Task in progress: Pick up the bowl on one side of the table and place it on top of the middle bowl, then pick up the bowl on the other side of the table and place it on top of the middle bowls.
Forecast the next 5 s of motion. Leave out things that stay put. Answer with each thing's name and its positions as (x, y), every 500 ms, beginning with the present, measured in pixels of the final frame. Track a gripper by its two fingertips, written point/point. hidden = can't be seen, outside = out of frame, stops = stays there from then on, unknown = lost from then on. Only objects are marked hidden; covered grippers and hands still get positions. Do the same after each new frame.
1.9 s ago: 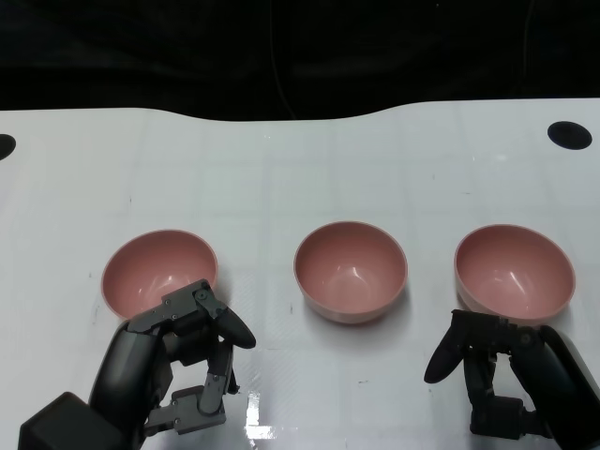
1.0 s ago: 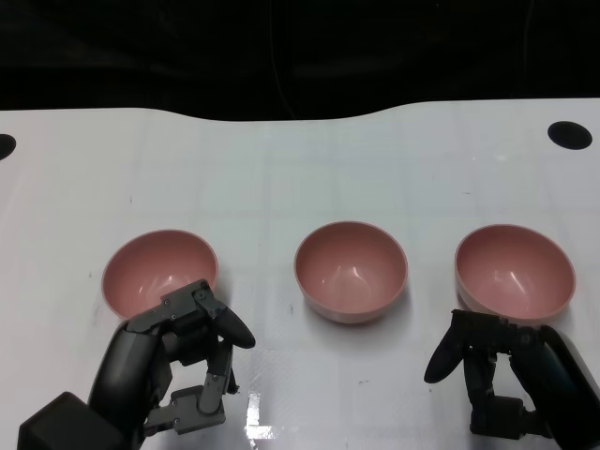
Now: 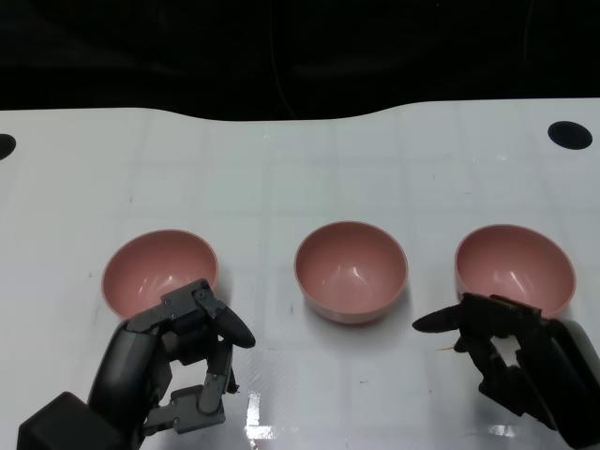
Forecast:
pink bowl: (515, 277) (515, 277) (515, 277) (515, 277) (515, 277) (515, 277) (515, 277) (515, 277) (538, 290) (526, 299) (500, 289)
right gripper: (460, 337)/(412, 325) (446, 337)/(427, 280) (445, 341)/(456, 235) (453, 342)/(476, 221) (461, 343)/(481, 226) (468, 343)/(486, 230) (476, 344)/(490, 234) (484, 345)/(485, 269) (494, 345)/(488, 310) (492, 317)/(487, 295) (501, 286)/(481, 278)

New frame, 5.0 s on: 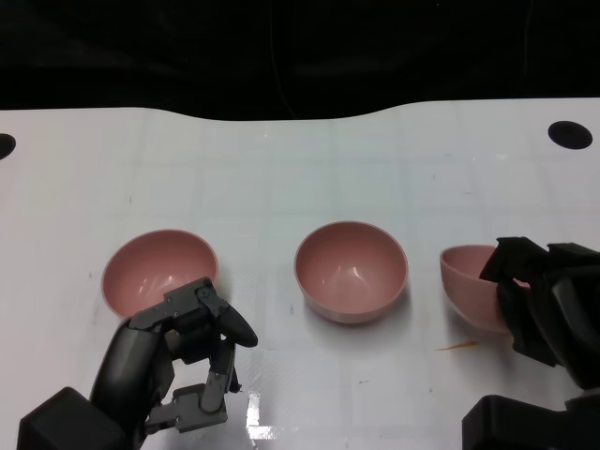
pink bowl: (500, 289) (468, 241) (421, 209) (367, 215) (354, 264) stops
left gripper: (230, 336)/(255, 344) (232, 336)/(258, 343) (235, 334)/(260, 341) (237, 333)/(262, 339) (241, 334)/(267, 340) (243, 335)/(269, 342) (243, 335)/(269, 343) (243, 334)/(268, 339) (243, 331)/(266, 331) (243, 328)/(263, 323) (264, 346)/(259, 266)
right gripper: (501, 286)/(481, 278) (486, 246)/(458, 237) (446, 220)/(414, 212) (391, 226)/(360, 218) (366, 273)/(339, 266) (342, 319)/(320, 268) (344, 305)/(323, 231) (370, 310)/(345, 244) (412, 327)/(379, 292) (455, 343)/(413, 340) (491, 346)/(445, 378)

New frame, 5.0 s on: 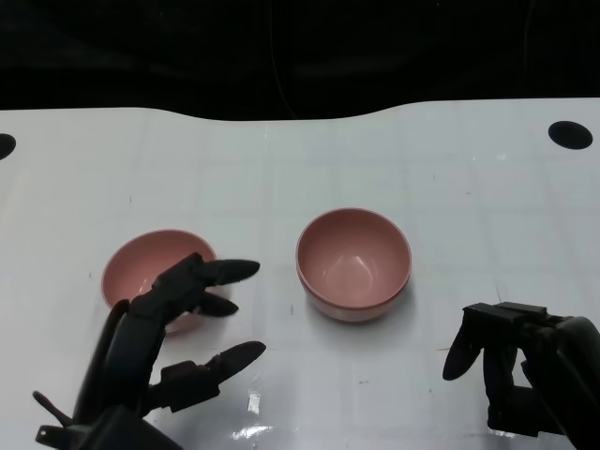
pink bowl: (160, 281) (160, 281) (160, 281) (159, 283) (156, 286) (176, 264) (217, 226) (292, 205) (348, 219) (355, 250) (356, 257)
left gripper: (264, 346)/(259, 266) (225, 352)/(222, 235) (194, 359)/(202, 262) (175, 359)/(189, 285) (173, 350)/(186, 301) (195, 327)/(206, 287) (238, 294)/(247, 255) (303, 275)/(311, 237) (348, 289)/(361, 253) (340, 308)/(365, 275) (341, 326)/(381, 254)
right gripper: (491, 346)/(445, 378) (490, 337)/(446, 372) (487, 338)/(444, 373) (485, 339)/(441, 375) (482, 341)/(439, 377) (481, 341)/(439, 377) (482, 340)/(440, 376) (480, 339)/(438, 374) (477, 342)/(434, 377) stops

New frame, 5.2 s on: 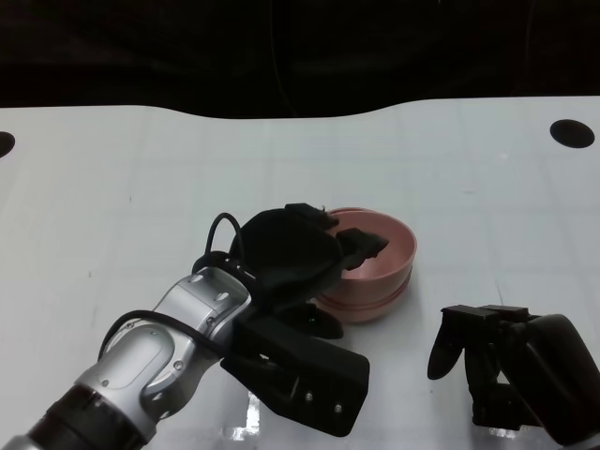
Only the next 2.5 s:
left gripper: (342, 333)/(388, 241) (327, 324)/(361, 233) (312, 315)/(335, 225) (283, 307)/(302, 242) (232, 302)/(259, 297) (208, 327)/(232, 330)

